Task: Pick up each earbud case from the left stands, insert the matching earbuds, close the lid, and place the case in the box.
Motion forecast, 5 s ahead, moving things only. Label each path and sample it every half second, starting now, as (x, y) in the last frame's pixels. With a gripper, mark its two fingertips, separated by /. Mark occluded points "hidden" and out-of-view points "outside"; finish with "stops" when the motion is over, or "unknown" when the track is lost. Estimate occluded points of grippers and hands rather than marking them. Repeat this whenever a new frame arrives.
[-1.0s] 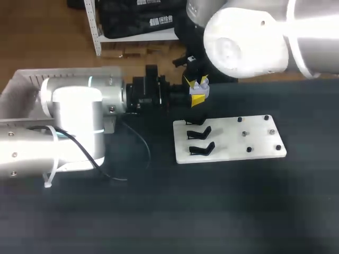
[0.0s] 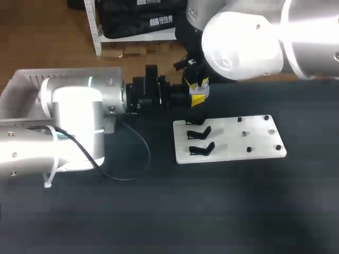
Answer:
lavender earbud case: (199, 89) (199, 89) (199, 90) (199, 90) (199, 89) (199, 89) (199, 88) (199, 89) (189, 82) (145, 69) (103, 68)
robot's left gripper: (203, 90)/(204, 96) (203, 90)/(204, 96) (203, 91)/(204, 97) (203, 90)/(204, 96) (203, 90)/(204, 96) (203, 90)/(204, 96) (203, 90)/(204, 96) (203, 90)/(204, 96) (200, 88)/(201, 94) (149, 63)/(150, 70) (84, 72)/(86, 78)
robot's right gripper: (194, 87)/(199, 85) (195, 89)/(200, 87) (195, 91)/(200, 89) (194, 91)/(201, 88) (193, 89)/(202, 85) (193, 65)/(204, 62) (197, 72)/(209, 70) (202, 79)/(214, 77) (204, 70)/(221, 69) (211, 65)/(246, 71) (209, 77)/(245, 85)

